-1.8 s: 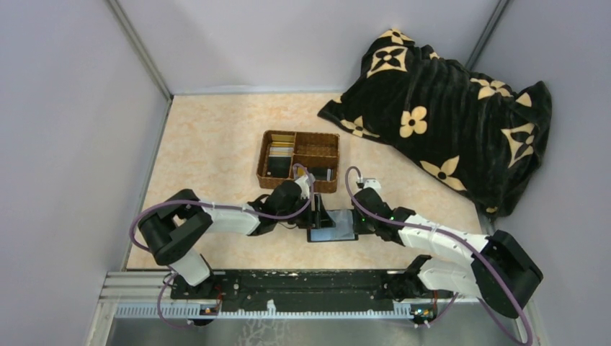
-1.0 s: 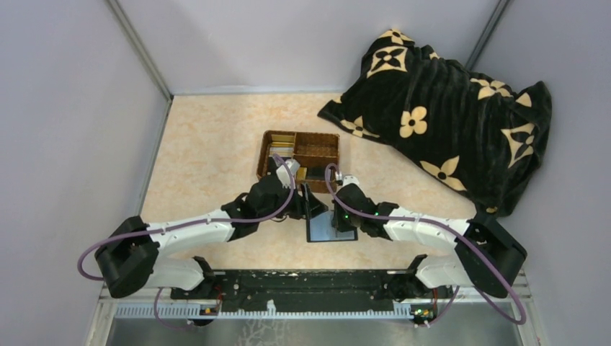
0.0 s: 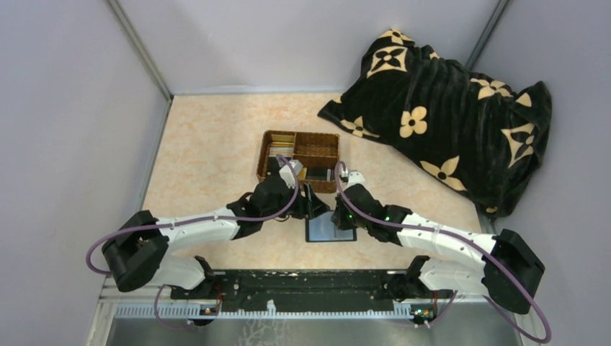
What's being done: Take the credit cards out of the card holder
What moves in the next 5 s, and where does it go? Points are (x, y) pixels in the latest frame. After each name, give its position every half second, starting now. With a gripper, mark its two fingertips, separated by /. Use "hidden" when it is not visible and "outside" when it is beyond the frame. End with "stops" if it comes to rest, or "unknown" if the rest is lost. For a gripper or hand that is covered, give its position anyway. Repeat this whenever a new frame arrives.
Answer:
robot's left gripper: (317, 205)/(330, 208) (333, 214)/(344, 217) (321, 229)/(333, 231) (321, 229)/(333, 230) (321, 228)/(333, 229) (322, 228)/(333, 229) (319, 228)/(331, 229) (312, 214)/(324, 216) (308, 217)/(320, 219) (316, 226)/(327, 227) (311, 220)/(323, 222)
robot's right gripper: (332, 218)/(332, 218) (355, 216)/(355, 216) (352, 220)/(352, 220) (354, 227)/(354, 227) (352, 227)/(352, 227) (345, 225)/(345, 225) (339, 226)/(339, 226) (328, 222)/(328, 222) (328, 222)/(328, 222) (331, 225)/(331, 225) (330, 227)/(330, 227)

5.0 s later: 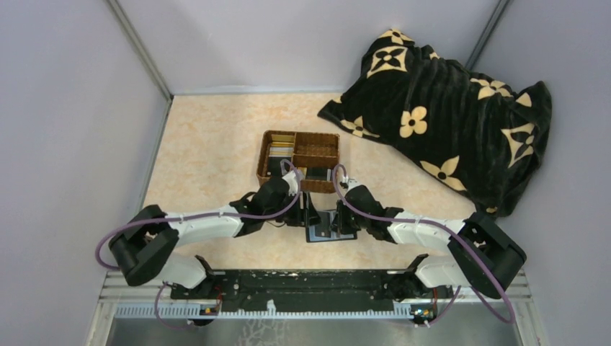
robot's left gripper: (311, 219)/(323, 221) (319, 223)/(330, 224) (315, 226)/(327, 227) (317, 227)/(328, 228) (316, 227)/(327, 229) (312, 229)/(324, 230) (315, 229)/(326, 230) (316, 229)/(326, 230) (317, 229)/(327, 230) (318, 228)/(328, 229) (328, 224)/(337, 225)

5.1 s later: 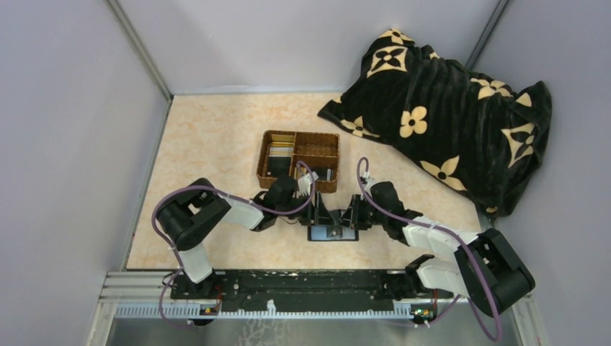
black credit card: (334, 224) (335, 224) (335, 224) (340, 220) (348, 218) (351, 212) (348, 206) (343, 203) (338, 200) stops
robot's left gripper: (330, 224)/(338, 224) (330, 224)/(338, 224) (330, 224)/(338, 224) (325, 224)/(334, 224) (322, 221)/(330, 220) (322, 214)/(330, 214) (330, 208)/(333, 209) (327, 212)/(329, 211) (333, 203)/(333, 204) stops
robot's right gripper: (337, 222)/(339, 222) (340, 222)/(342, 222) (342, 222)/(342, 222) (347, 217)/(347, 217) (355, 215)/(355, 215) (360, 210)/(360, 210) (351, 199)/(351, 199) (347, 193)/(347, 193) (346, 194)/(346, 194) stops

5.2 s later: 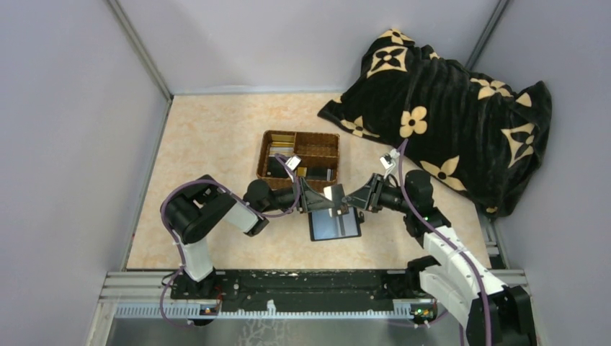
black credit card: (336, 200) (336, 203) (338, 165) (326, 149) (305, 155) (311, 166) (313, 168) (313, 168) (311, 167) (307, 168) (302, 169)
robot's left gripper: (335, 204)/(335, 204) (336, 206)/(336, 206) (314, 201)/(315, 199) (299, 155)/(311, 163) (264, 162)/(286, 161) (259, 166)/(282, 164) (261, 170)/(284, 168) (261, 172)/(283, 170) stops
robot's right gripper: (343, 198)/(345, 199) (343, 200)/(343, 200) (345, 172)/(345, 172) (322, 132)/(322, 132) (307, 155)/(307, 155) (307, 160)/(307, 160) (310, 165)/(310, 165) (309, 163)/(309, 163) (306, 164)/(306, 164) (301, 168)/(301, 168) (292, 168)/(293, 167)

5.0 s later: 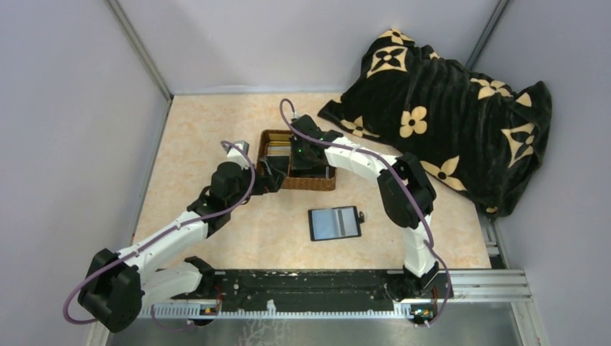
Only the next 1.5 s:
robot's left gripper: (262, 175)/(284, 174) (266, 176)/(288, 176) (293, 190)/(313, 196) (293, 189)/(313, 195)
robot's right gripper: (291, 168)/(293, 168) (306, 167)/(307, 167) (342, 179)/(349, 180) (353, 186)/(361, 188)

